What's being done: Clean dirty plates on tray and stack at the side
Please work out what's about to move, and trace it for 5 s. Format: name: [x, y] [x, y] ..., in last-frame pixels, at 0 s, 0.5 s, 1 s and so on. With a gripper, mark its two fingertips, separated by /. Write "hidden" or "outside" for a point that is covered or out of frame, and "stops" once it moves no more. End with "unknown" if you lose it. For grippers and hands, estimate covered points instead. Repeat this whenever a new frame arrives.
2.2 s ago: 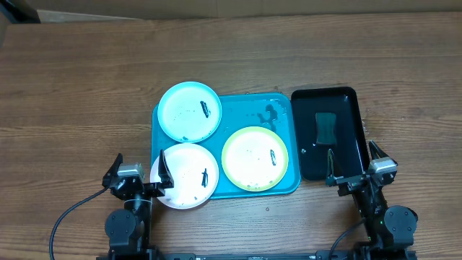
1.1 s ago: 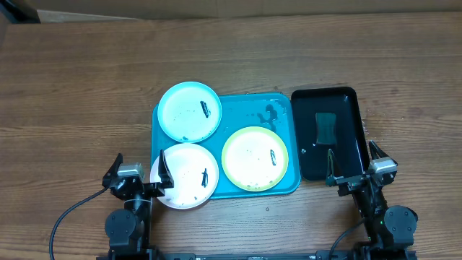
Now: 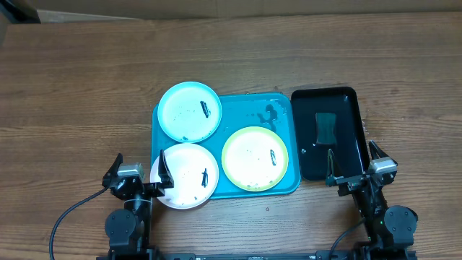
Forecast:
robot's right gripper: [329, 151]/[368, 143] [329, 151]/[368, 143] [329, 151]/[368, 143] [329, 151]/[368, 143] [329, 151]/[368, 143] [329, 151]/[368, 143] [329, 151]/[368, 143] [329, 151]/[368, 143] [330, 150]/[367, 143] [331, 149]/[365, 144] [343, 132]/[381, 132]

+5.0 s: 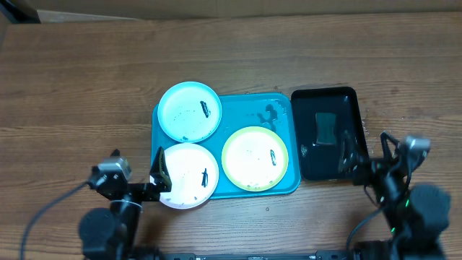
yellow plate: [255, 159] [255, 159] [255, 159] [255, 159] [255, 159] [255, 159] [255, 159] [255, 159] [254, 158] [253, 153] [253, 148]
robot's left gripper: [120, 151]/[160, 149] [143, 138]/[173, 131] [194, 145]/[206, 142] [216, 143]/[236, 144] [221, 143]/[238, 144] [218, 146]/[228, 147] [217, 153]/[225, 153] [220, 152]/[225, 152] [218, 152]/[223, 152] [221, 150]/[221, 150] [220, 149]/[220, 149]
robot's right gripper: [343, 135]/[380, 134] [337, 103]/[376, 109] [329, 113]/[356, 119] [318, 121]/[343, 125] [318, 124]/[342, 127] [317, 133]/[339, 135] [317, 133]/[339, 135] [317, 133]/[339, 135] [317, 133]/[339, 136] [317, 133]/[339, 135] [320, 136]/[338, 138]

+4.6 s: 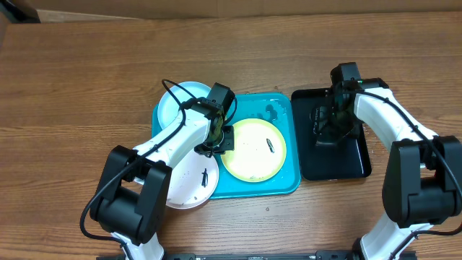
robot's right gripper: [317, 133]/[339, 135] [320, 138]/[338, 139] [327, 151]/[327, 151] [317, 133]/[341, 136] [318, 129]/[330, 131] [319, 137]/[334, 138] [320, 137]/[332, 138] [318, 137]/[329, 137] [327, 137]/[328, 137] [330, 123]/[330, 123] [331, 126]/[331, 126]

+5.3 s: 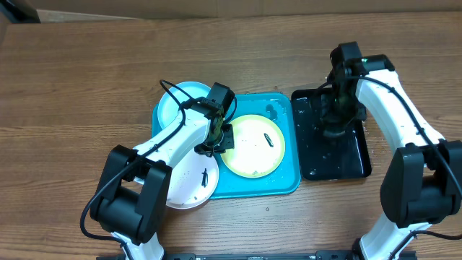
green sponge: [333, 126] [338, 137] [324, 130] [286, 123] [273, 138] [272, 143] [265, 145] [251, 138] [313, 128] [335, 138] [333, 140]
robot's right gripper: [333, 124]/[333, 124] [337, 137]/[337, 137] [330, 120]/[330, 120] [276, 125]/[276, 125] [275, 138]/[276, 138] [275, 141]/[275, 141] [259, 148]/[260, 148] [249, 144]/[249, 144] [331, 121]/[331, 121] [325, 139]/[343, 140] [351, 99]/[375, 106]

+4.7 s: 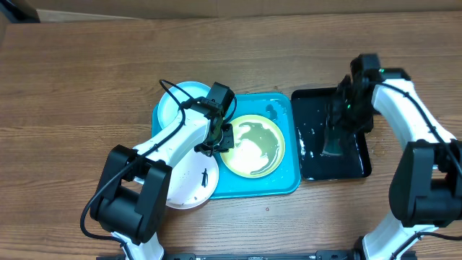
yellow plate: [253, 147] [253, 147] [253, 147] [262, 121] [280, 96] [312, 108] [330, 105] [330, 98] [327, 94] [320, 102] [302, 100]
robot's left gripper: [216, 149]/[223, 148] [218, 149]/[225, 148] [219, 150]/[222, 149] [225, 128]/[225, 128] [246, 94]/[246, 94] [279, 103]/[279, 103] [298, 99]/[299, 99] [308, 86]/[308, 86] [308, 86]/[308, 86] [303, 90]/[303, 90] [268, 91]/[268, 91]
robot's right gripper: [326, 125]/[348, 128] [369, 100]/[393, 110] [367, 98]/[400, 113] stops

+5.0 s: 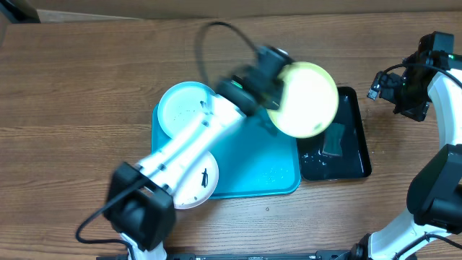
yellow plate: [302, 100] [173, 53] [120, 80] [85, 103] [107, 108] [114, 108] stops
robot's left gripper: [268, 91]/[268, 91] [141, 75]/[141, 75] [56, 122]/[56, 121] [64, 127]/[64, 127] [89, 127]/[90, 125] [84, 120]/[98, 101] [133, 112]/[154, 98] [176, 121]/[203, 117] [174, 121]/[201, 119] [155, 120]/[175, 115] [152, 122]/[168, 117]

